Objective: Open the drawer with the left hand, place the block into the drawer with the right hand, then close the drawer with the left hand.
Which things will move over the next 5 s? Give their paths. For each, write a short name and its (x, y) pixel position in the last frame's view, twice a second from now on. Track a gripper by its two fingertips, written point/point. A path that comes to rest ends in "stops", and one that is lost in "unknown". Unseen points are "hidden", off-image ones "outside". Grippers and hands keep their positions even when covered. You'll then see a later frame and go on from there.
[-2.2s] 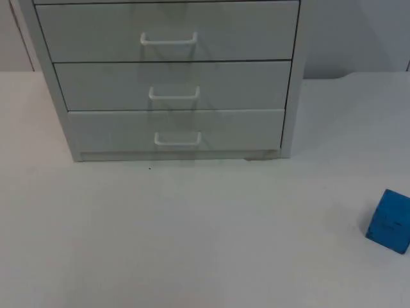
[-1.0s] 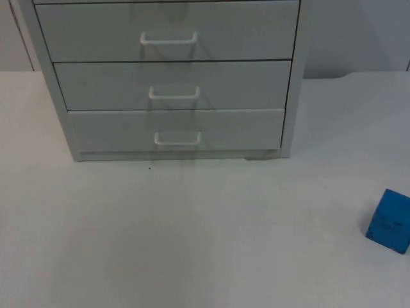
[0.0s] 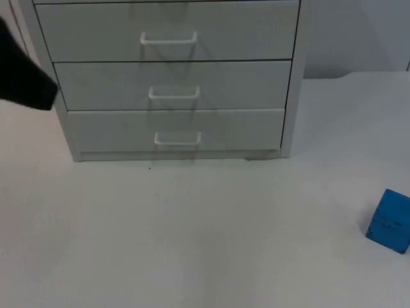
grey drawer with white handle: (176, 131) (176, 131) (176, 131) (176, 131) (176, 131) (176, 131) (176, 131) (175, 143) (175, 169) (174, 178) (173, 181)
robot's left gripper: (9, 95)/(49, 102) (158, 141)/(176, 179) (170, 153)/(170, 194) (174, 150)/(173, 186) (177, 130)/(180, 163) (176, 150)/(178, 182) (177, 148)/(179, 165) (182, 166)/(182, 169) (178, 229)/(178, 233) (169, 262)/(169, 266) (175, 259)/(174, 297)

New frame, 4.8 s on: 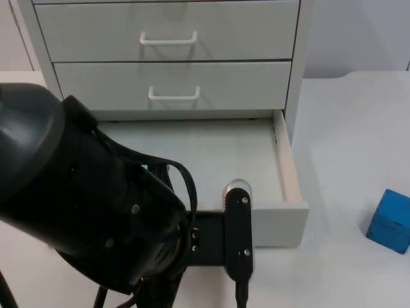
robot's left gripper: (169, 261)/(169, 266) (181, 253)/outside (192, 173)/(208, 230) (141, 93)/(175, 146) outside/(25, 94) outside outside outside stops
robot's right gripper: outside outside outside outside outside outside outside outside outside outside (388, 220)/outside

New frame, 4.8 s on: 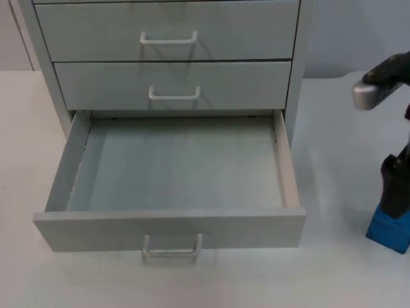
blue block: (393, 221) (393, 221) (402, 171) (395, 131) (327, 136) (260, 140) (216, 158) (209, 187) (206, 191) stops
robot's right gripper: (409, 200)/outside (377, 241)/(404, 204) (407, 233)/outside outside (396, 63)/outside (243, 104)/(277, 92) (194, 154)/(224, 144) (192, 185)/(225, 173) (199, 139)/(238, 127) (269, 80)/(317, 69) (339, 108)/(389, 93)

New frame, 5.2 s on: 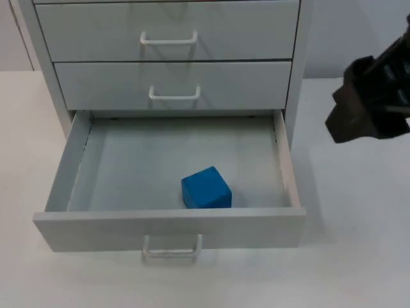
grey drawer with white handle: (172, 182) (172, 182) (172, 182) (172, 182) (172, 182) (172, 182) (172, 182) (172, 182) (172, 182) (172, 174) (175, 144)
blue block: (206, 191) (206, 191) (206, 191) (206, 191) (206, 191) (206, 191) (206, 191) (206, 191) (206, 191) (206, 180) hidden
robot's left gripper: outside outside outside outside outside (30, 157)/(30, 157) (122, 201)/(122, 201) (172, 241)/(172, 241) (185, 246)/(185, 246) (179, 228)/(179, 229) (171, 163)/(171, 163)
robot's right gripper: (352, 114)/(402, 99) outside outside outside outside outside outside outside outside outside outside

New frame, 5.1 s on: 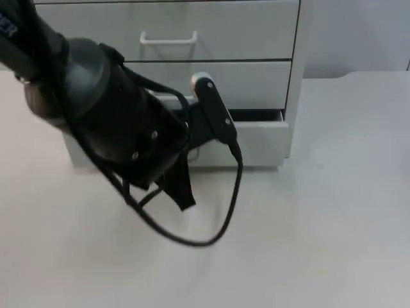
grey drawer with white handle: (176, 139) (176, 132) stops
robot's left gripper: (167, 153)/(167, 153) (169, 140)/(169, 140) (160, 130)/(160, 130) (155, 160)/(155, 160) (160, 119)/(161, 119) (92, 39)/(92, 39) outside outside outside outside outside

